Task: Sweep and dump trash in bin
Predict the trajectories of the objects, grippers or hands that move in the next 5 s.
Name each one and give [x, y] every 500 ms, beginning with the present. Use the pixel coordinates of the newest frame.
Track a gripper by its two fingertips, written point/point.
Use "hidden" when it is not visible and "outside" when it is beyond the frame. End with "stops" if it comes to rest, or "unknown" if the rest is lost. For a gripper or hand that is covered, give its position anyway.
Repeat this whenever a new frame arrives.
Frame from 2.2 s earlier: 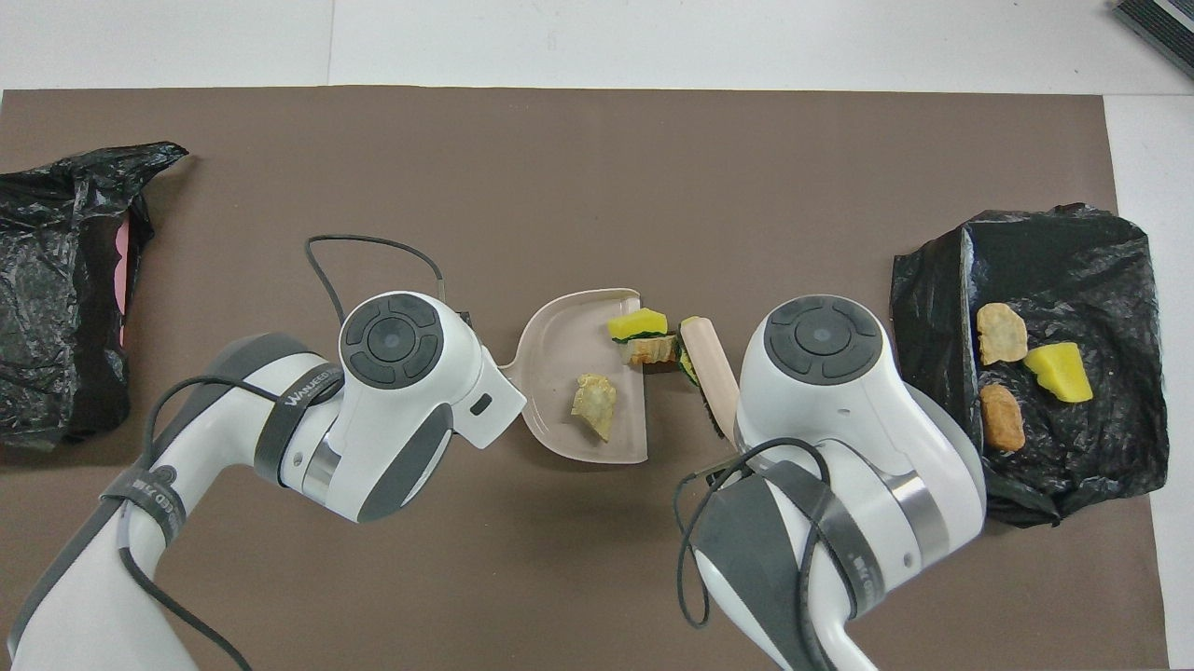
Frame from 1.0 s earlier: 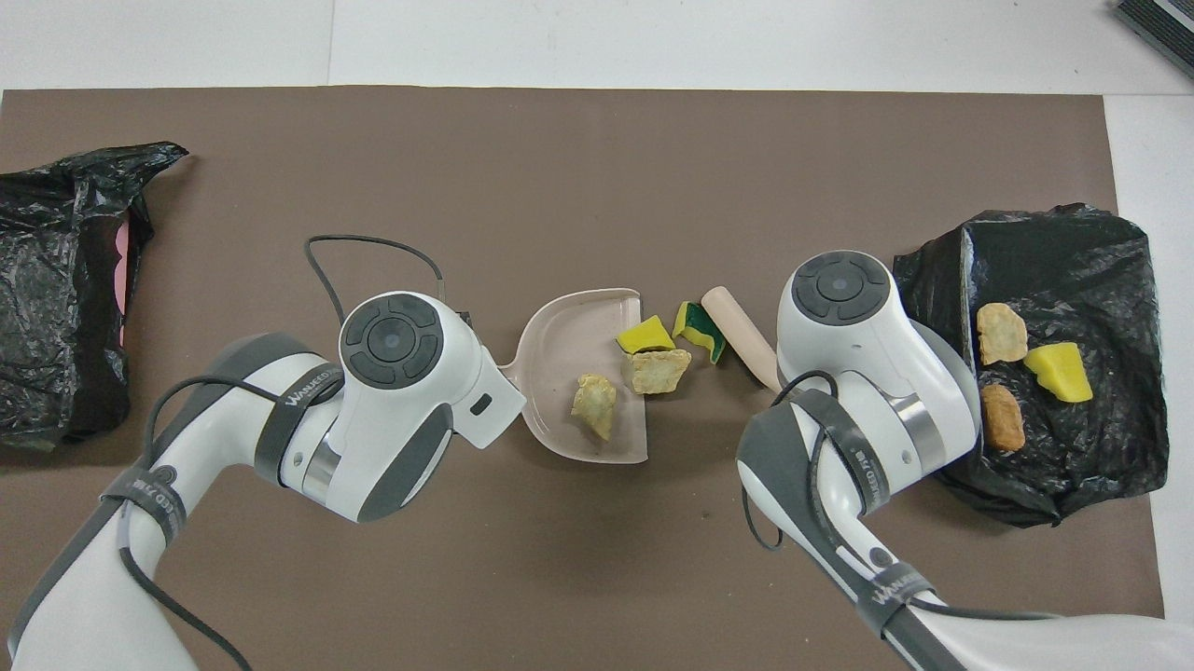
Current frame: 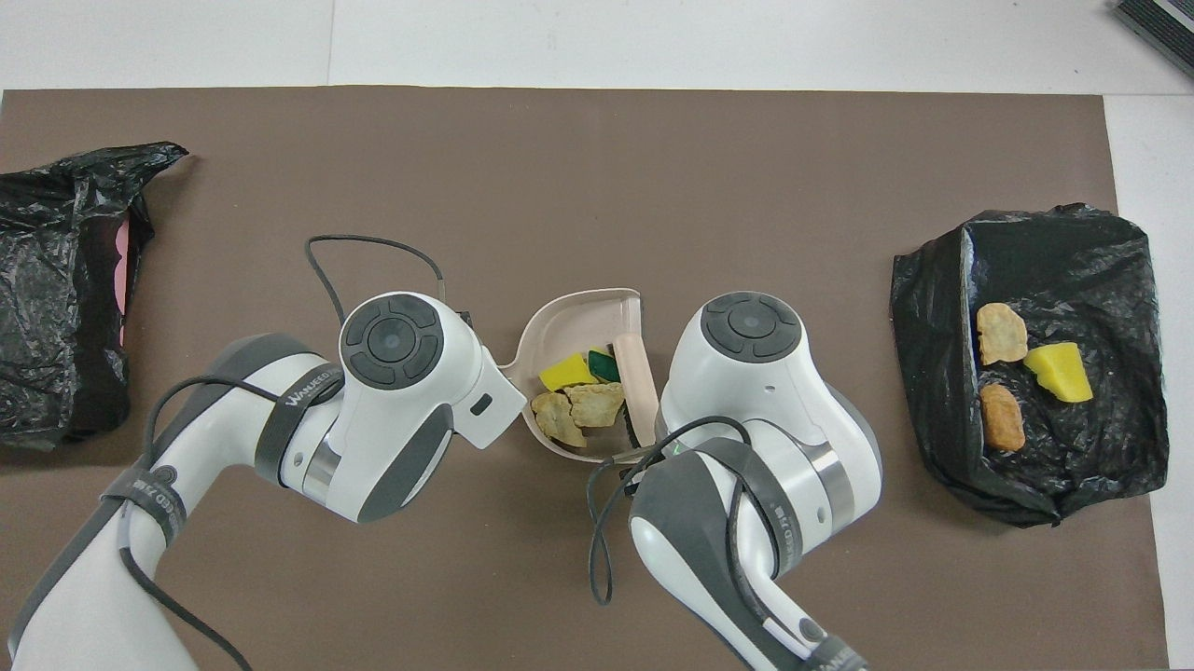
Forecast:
beige dustpan: [563, 375] [563, 375] [563, 375] [564, 367] [560, 359] [523, 345] [448, 315] [303, 291] [152, 291] [48, 291] [19, 285]
beige hand brush: [647, 425] [662, 438] [624, 464] [608, 454] [616, 452] [667, 485] [705, 559] [638, 578] [610, 573] [604, 574] [600, 572]
yellow-green sponge piece: [567, 373] [584, 375] [575, 380] [566, 370] [548, 370] [496, 359] [407, 320] [258, 298] [106, 300] [19, 309] hidden
yellow-green sponge piece: [603, 365] [615, 384] [586, 404] [575, 388] [564, 370] [532, 339] [458, 306] [314, 281] [163, 279] [69, 285] hidden
crusty bread piece: [593, 403] [599, 412] [571, 414] [565, 404] [563, 400] [540, 379] [460, 351] [317, 330] [166, 331] [52, 333] [2, 322]
pale bread piece: [556, 417] [563, 417] [560, 416] [559, 410] [558, 411] [528, 399] [447, 374] [304, 356] [153, 356] [63, 363] hidden
robot's left gripper: [470, 388]/[470, 365] [470, 388]/[470, 365] [471, 387]/[471, 364] [475, 378]/[475, 355] [467, 373]/[467, 350] [428, 360]/[429, 337] [339, 321]/[341, 297] [173, 304]/[176, 278] [19, 306]/[23, 279] outside outside
robot's right gripper: [679, 496]/[660, 501] [701, 518]/[680, 524] [653, 549]/[630, 553] [636, 541]/[611, 545] [629, 533]/[603, 536] [720, 565]/[691, 567] [745, 667]/[718, 669] outside [624, 655]/[602, 656] [616, 647]/[595, 649] [616, 643]/[592, 644]

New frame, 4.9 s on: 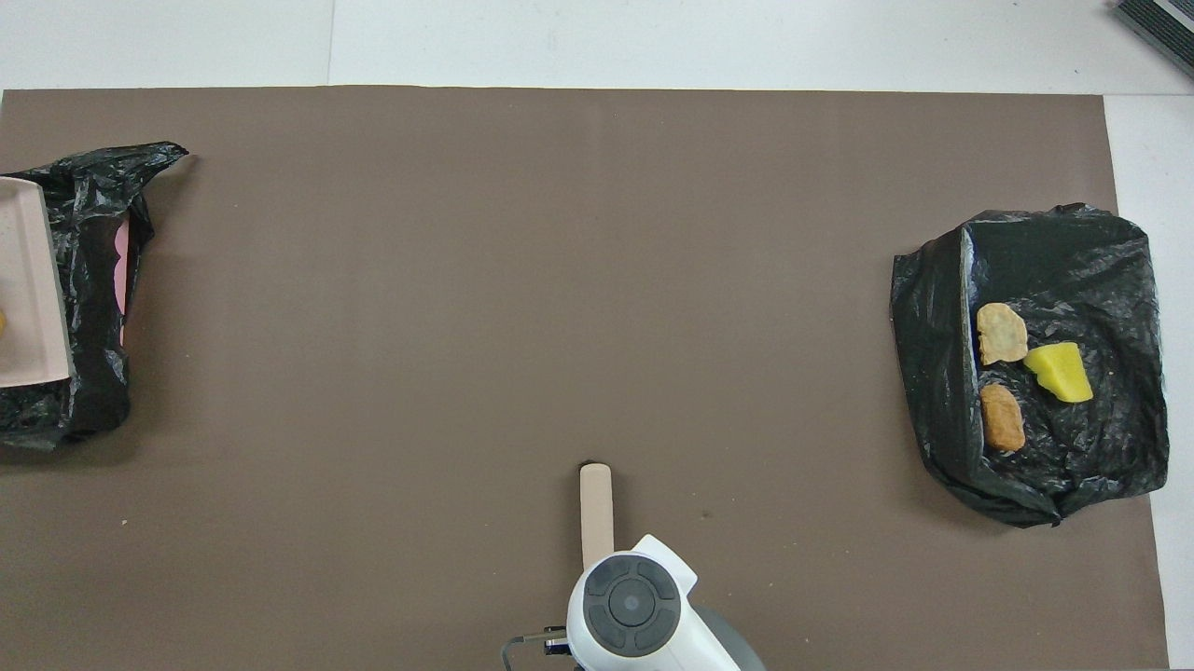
beige dustpan: [22, 283] [8, 294] hidden hidden hidden [59, 258] [205, 247] [353, 245] [497, 280] [626, 332] [632, 348]
yellow-green sponge piece: hidden hidden [16, 275] [11, 254] [9, 244] hidden hidden hidden [9, 244] stops
pale bread piece: hidden hidden [31, 348] [41, 333] [45, 326] hidden [45, 326] hidden hidden [45, 326] [45, 326]
robot's left gripper: outside outside outside outside outside outside [58, 247]/[60, 218] [242, 291]/[232, 264] [427, 357]/[408, 338] [602, 425]/[579, 416] [613, 439]/[590, 434]
robot's right gripper: [614, 643]/[593, 645] [621, 636]/[581, 638] [629, 581]/[554, 584] [689, 455]/[610, 444] [729, 437]/[647, 423] [889, 402]/[795, 388] [1090, 353]/[990, 348] [1176, 351]/[1073, 341] outside/[1104, 349] outside/[1110, 354] outside/[1106, 362]

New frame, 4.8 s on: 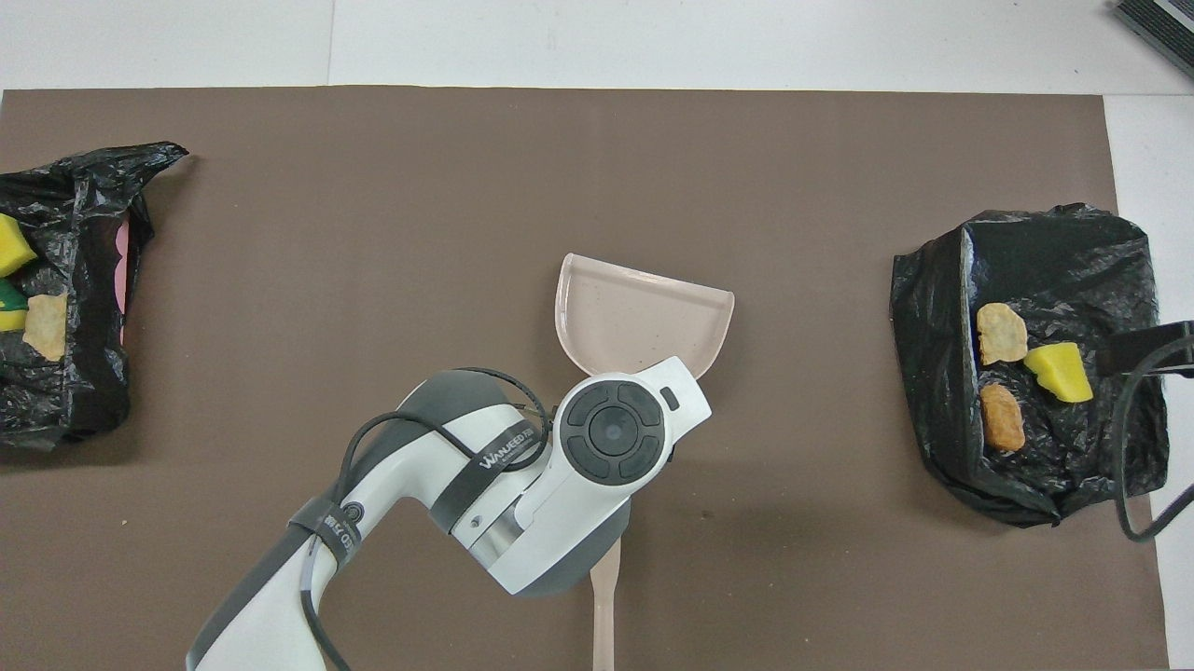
robot's left gripper: [624, 435]/[600, 429] [615, 430]/[568, 421] [526, 335]/[452, 331] [384, 267]/[305, 260] [307, 267]/[218, 261] [213, 277]/[117, 272] [107, 344]/outside [108, 359]/outside [96, 358]/outside stops

